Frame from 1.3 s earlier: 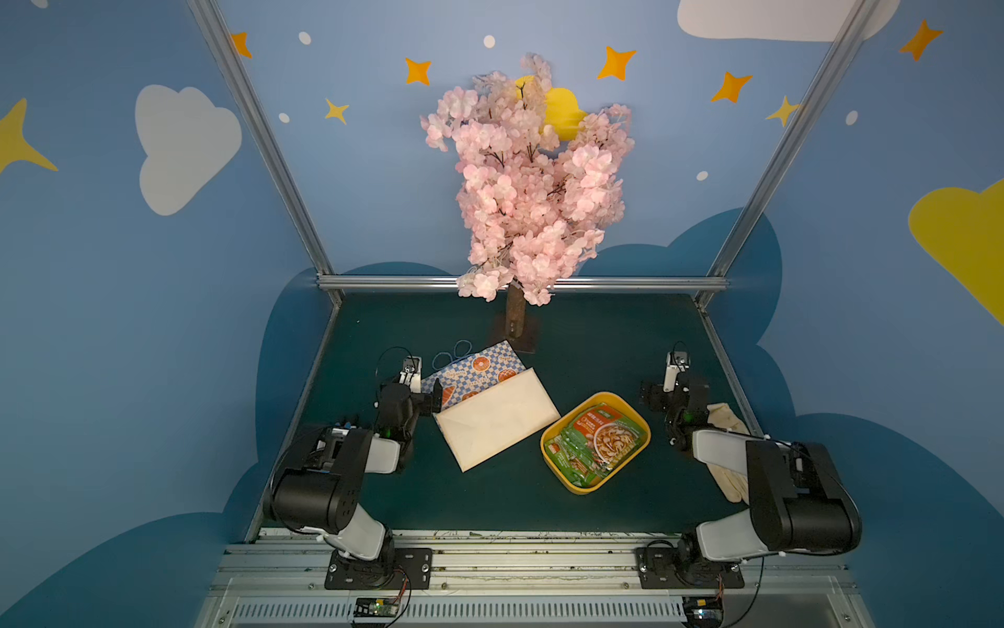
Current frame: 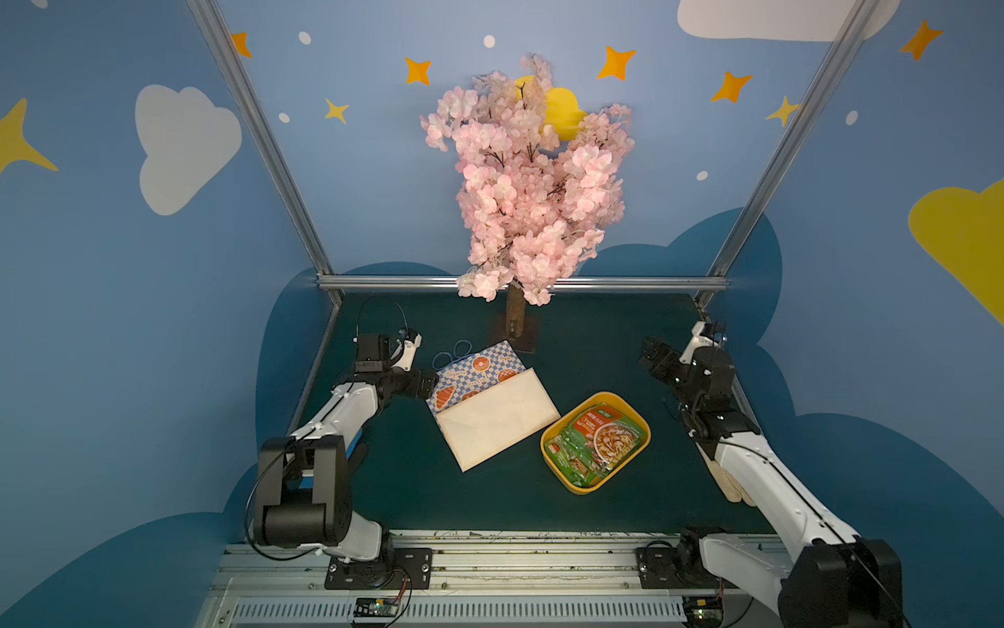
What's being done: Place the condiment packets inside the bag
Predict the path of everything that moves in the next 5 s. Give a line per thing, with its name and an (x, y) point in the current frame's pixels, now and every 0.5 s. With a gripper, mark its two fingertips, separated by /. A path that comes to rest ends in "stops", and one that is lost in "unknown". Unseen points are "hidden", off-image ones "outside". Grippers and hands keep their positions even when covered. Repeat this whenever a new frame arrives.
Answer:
blue checkered paper bag: (491, 405) (492, 408) (492, 411) (493, 414) (494, 416) (494, 416) (492, 414) (481, 392) (477, 382) (462, 419) (479, 431)
left gripper: (438, 375)/(435, 394) (445, 373)/(441, 389) (452, 370)/(447, 384) (460, 367)/(453, 378) (460, 360)/(454, 373) (456, 360)/(451, 374) (458, 363)/(452, 373) (454, 341)/(447, 350) (448, 338)/(442, 349) (462, 360)/(456, 369) (472, 381)/(466, 387)
right gripper: (645, 341)/(640, 360) (609, 354)/(607, 375) (573, 367)/(573, 390) (537, 380)/(540, 405) (539, 379)/(542, 405) (541, 378)/(544, 405) (545, 382)/(549, 408) (547, 382)/(552, 409) (530, 387)/(538, 414) (531, 384)/(532, 411) (507, 387)/(505, 411)

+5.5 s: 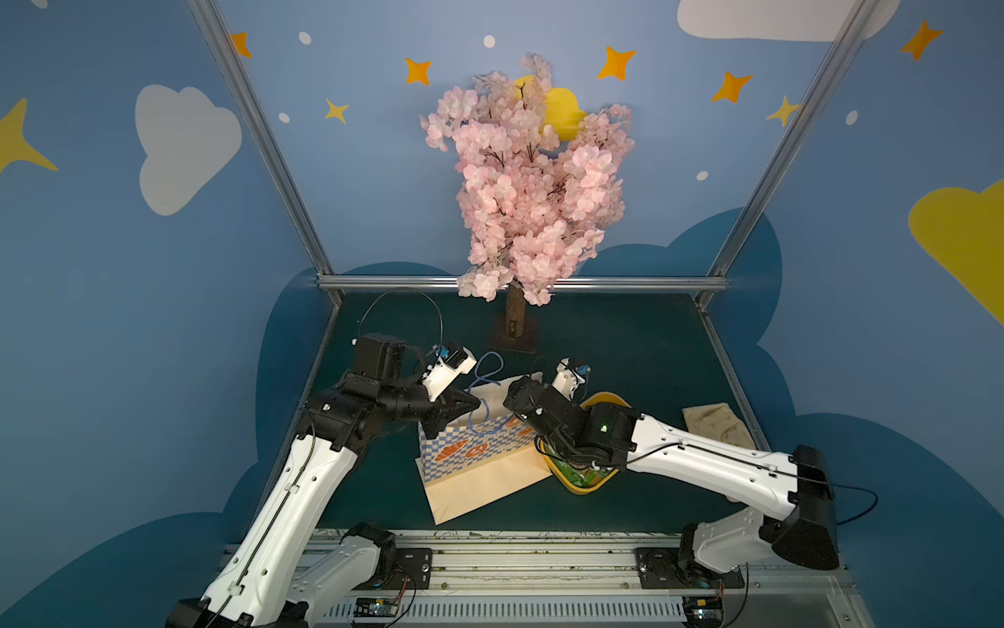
blue checkered paper bag: (482, 446) (483, 455) (500, 441) (503, 421) (494, 413) stops
left gripper: (480, 400)/(475, 407) (481, 405)/(475, 411) (467, 381)/(454, 400) (472, 387)/(459, 406) (470, 396)/(461, 409) (469, 391)/(459, 408) (467, 386)/(458, 406) (470, 386)/(460, 408) (482, 396)/(470, 416) (490, 407)/(476, 420) (484, 395)/(473, 407)
right gripper: (508, 388)/(505, 405) (514, 397)/(512, 412) (515, 384)/(512, 405) (498, 377)/(494, 396) (489, 378)/(484, 392) (502, 376)/(498, 391) (516, 373)/(511, 390) stops

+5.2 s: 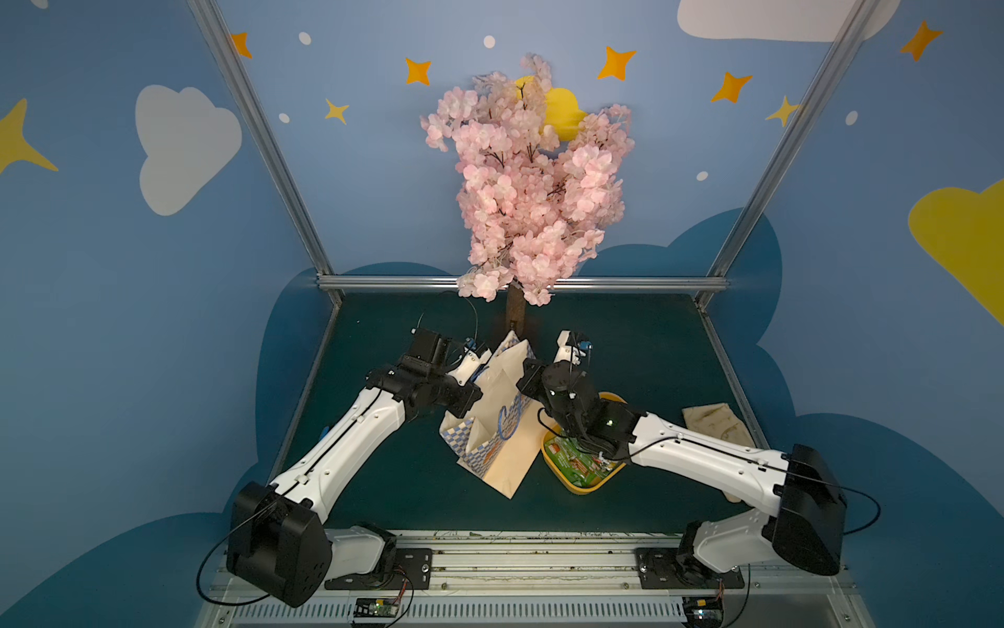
blue checkered paper bag: (494, 416) (479, 392) (479, 388) (478, 396) (475, 394) (472, 386) (473, 389) (485, 391) (466, 399) (488, 392) (482, 392)
left gripper: (482, 391)/(472, 403) (460, 375)/(452, 386) (466, 385)/(458, 394) (453, 377)/(445, 388) (466, 378)/(458, 388) (456, 354)/(447, 369) (451, 358)/(447, 374) (456, 365)/(451, 375) (451, 375)/(448, 382) (463, 369)/(461, 377) (469, 367)/(467, 375)
right gripper: (522, 372)/(518, 386) (551, 378)/(546, 391) (554, 383)/(549, 396) (560, 394)/(555, 408) (563, 389)/(560, 402) (564, 374)/(570, 407) (555, 374)/(563, 408) (551, 374)/(558, 408) (555, 378)/(561, 408) (557, 378)/(563, 408) (569, 383)/(573, 413)

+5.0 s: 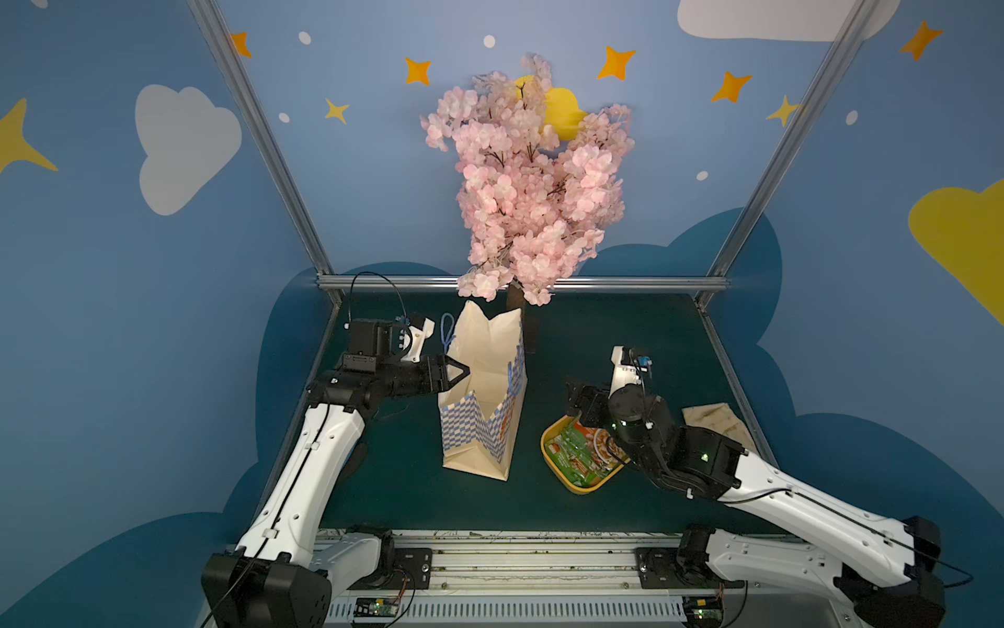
red and green condiment packet: (606, 435) (606, 435) (606, 435) (606, 435) (606, 435) (606, 435) (606, 435) (606, 435) (606, 431) (604, 427) (627, 377)
left gripper: (469, 367)/(467, 375) (463, 361)/(458, 374) (398, 348)/(390, 370) (409, 375)/(400, 390) (415, 385)/(407, 398) (417, 387)/(409, 399) (417, 386)/(409, 399) (417, 386)/(409, 399) (419, 386)/(411, 399) (419, 386)/(411, 399) (411, 386)/(403, 399)
right gripper: (569, 383)/(573, 413) (580, 386)/(582, 414) (589, 403)/(592, 431) (579, 423)/(586, 445) (607, 427)/(609, 447) (614, 425)/(618, 444) (611, 423)/(617, 440) (610, 424)/(615, 437) (616, 424)/(619, 431) (614, 420)/(616, 426) (634, 369)/(635, 377)

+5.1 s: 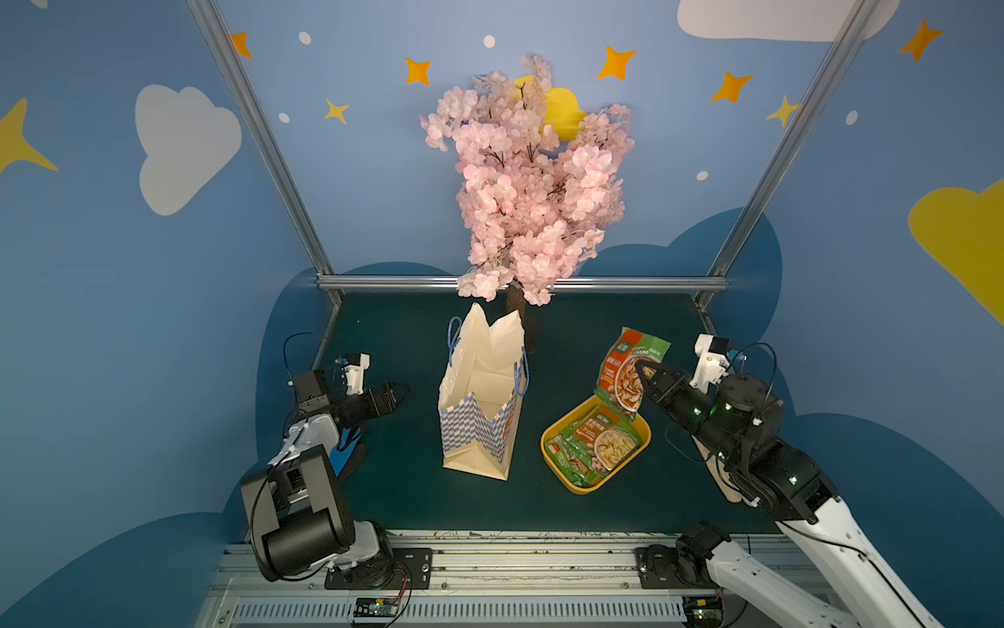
red and green condiment packet: (631, 369) (554, 328) (512, 332) (492, 389) (486, 405) (486, 405) (486, 405) hidden hidden hidden hidden
green condiment packet: (606, 440) (606, 440) (606, 440) (606, 440) (606, 440) (606, 440) (605, 440) (603, 440) (601, 437) (602, 429) (606, 402)
right gripper: (637, 361)/(638, 369) (559, 316)/(560, 323) (514, 319)/(516, 327) (485, 325)/(495, 349) (514, 347)/(525, 376) (575, 386)/(583, 412) (557, 417)/(574, 442) (556, 438)/(575, 460) (572, 436)/(588, 453) (582, 430)/(594, 443) (603, 414)/(608, 423)

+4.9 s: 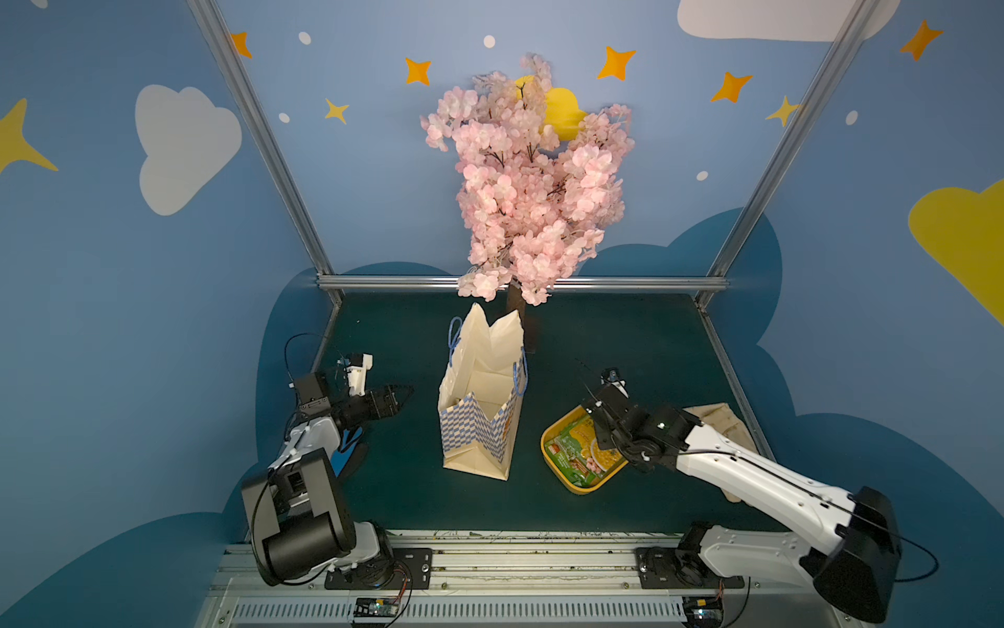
green condiment packet: (604, 411) (615, 366) (544, 334) (477, 347) (472, 391) (465, 410) stops
right gripper: (598, 421)/(604, 430) (623, 385)/(626, 392) (557, 347)/(560, 355) (489, 358)/(493, 364) (485, 356)/(499, 382) (514, 358)/(533, 395) (559, 394)/(573, 427) (570, 435)/(585, 459) (565, 448)/(585, 467) (570, 447)/(588, 464) (581, 444)/(596, 459)

